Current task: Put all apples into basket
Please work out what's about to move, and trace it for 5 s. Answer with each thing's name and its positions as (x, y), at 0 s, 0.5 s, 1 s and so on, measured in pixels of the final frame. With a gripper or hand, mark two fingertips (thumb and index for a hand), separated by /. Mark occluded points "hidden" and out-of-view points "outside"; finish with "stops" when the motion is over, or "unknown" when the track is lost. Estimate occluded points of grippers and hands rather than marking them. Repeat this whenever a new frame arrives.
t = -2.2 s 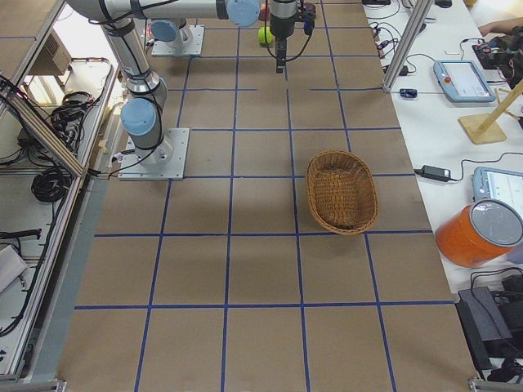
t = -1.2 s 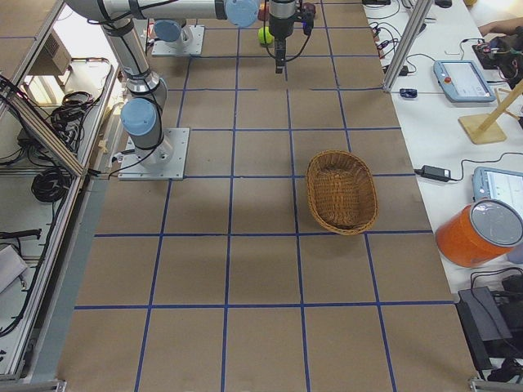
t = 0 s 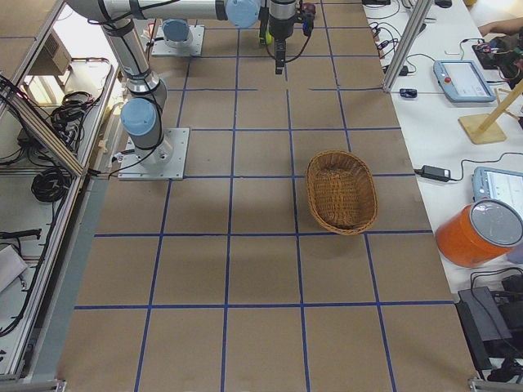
green apple: (266, 36) (270, 49) (275, 62) (279, 75) (281, 83) (282, 83) (282, 83) (282, 83) (284, 82) (286, 81) (288, 79)
robot's left gripper: (264, 32)/(262, 41) (269, 33)/(269, 42) (276, 45)/(280, 54) (274, 73)/(283, 81) (278, 74)/(289, 82) (280, 45)/(287, 55) (280, 15)/(281, 26) outside/(275, 6) outside/(268, 6) (265, 7)/(261, 15) (264, 11)/(261, 17)
robot's right gripper: (278, 57)/(279, 74) (278, 58)/(279, 74) (278, 59)/(278, 75) (280, 62)/(280, 78) (288, 71)/(288, 88) (290, 72)/(292, 88) (293, 70)/(290, 86) (294, 70)/(286, 85) (291, 74)/(283, 87) (288, 77)/(280, 89) (292, 76)/(286, 87)

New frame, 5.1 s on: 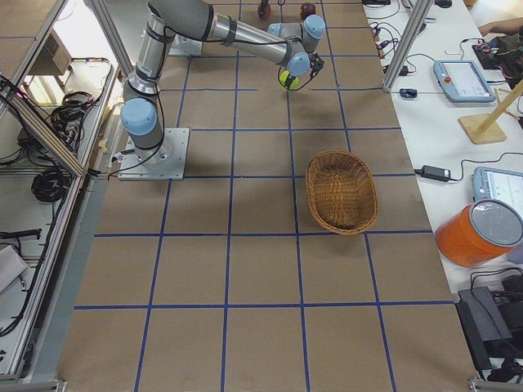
green apple: (288, 79) (306, 118) (323, 158) (336, 189) (342, 208) (344, 214) stops
red-yellow apple: (263, 11) (274, 28) (285, 45) (291, 62) (288, 77) (288, 82) (288, 82) (288, 82) (288, 82) (288, 83) (304, 90)
robot's left gripper: (264, 10)/(262, 17) (279, 11)/(278, 18) (288, 35)/(291, 42) (286, 69)/(294, 76) (280, 79)/(291, 86) (289, 59)/(303, 64) (300, 19)/(309, 26) outside/(307, 5) outside/(312, 0) outside/(310, 7) (308, 8)/(308, 15)
robot's right gripper: (294, 76)/(287, 86) (317, 92)/(311, 103) (333, 143)/(331, 156) (339, 189)/(342, 203) (344, 203)/(348, 220) (338, 160)/(346, 178) (322, 96)/(325, 113) (302, 66)/(300, 81) (291, 66)/(287, 80) (287, 71)/(282, 85) (287, 74)/(283, 85)

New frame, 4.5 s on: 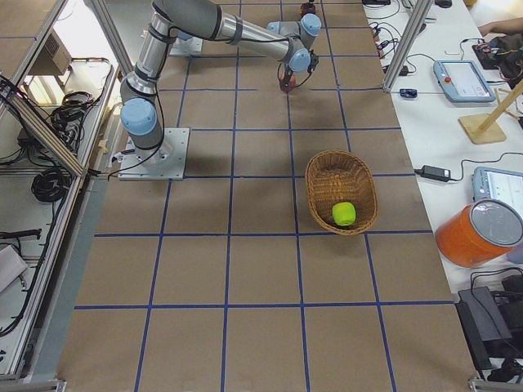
red-yellow apple: (288, 82) (303, 90) (319, 97) (333, 106) (339, 136) (344, 166) (348, 191) (342, 196) stops
dark red apple: (308, 11) (306, 13) (305, 15) (302, 19) (296, 41) (289, 64) (284, 82) stops
human hand: (485, 33)/(480, 33) (485, 33)/(480, 33) (485, 33)/(480, 33) (485, 33)/(480, 33) (485, 33)/(480, 33) (485, 33)/(480, 33) (485, 33)/(480, 33) (485, 33)/(480, 33) (483, 30)/(477, 27) (479, 24)/(473, 19) (479, 20)/(477, 13)
robot's left gripper: outside/(311, 6) (308, 7)/(308, 15) (306, 9)/(307, 15) (301, 18)/(304, 24) (297, 40)/(302, 47) (286, 72)/(294, 80) (281, 67)/(290, 77) (274, 30)/(280, 42) outside/(266, 7) outside outside
robot's right gripper: (287, 71)/(282, 84) (287, 74)/(283, 85) (303, 73)/(299, 85) (332, 97)/(330, 110) (343, 133)/(345, 147) (347, 166)/(351, 181) (341, 184)/(345, 199) (330, 177)/(333, 198) (321, 134)/(324, 155) (312, 83)/(317, 100) (295, 52)/(302, 66)

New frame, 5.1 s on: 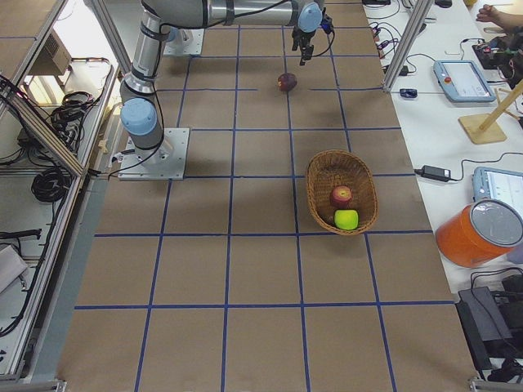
dark red apple: (287, 82) (287, 82) (287, 82) (287, 82) (293, 83) (309, 103) (330, 134) (345, 158) (349, 169) (352, 180) (352, 180)
robot's right gripper: (294, 51)/(301, 65) (290, 60)/(296, 73) (286, 66)/(292, 79) (282, 73)/(287, 86) (284, 79)/(287, 89) (313, 93)/(314, 105) (335, 133)/(336, 147) (340, 154)/(342, 168) (335, 150)/(339, 168) (312, 109)/(315, 128) (280, 81)/(279, 99)

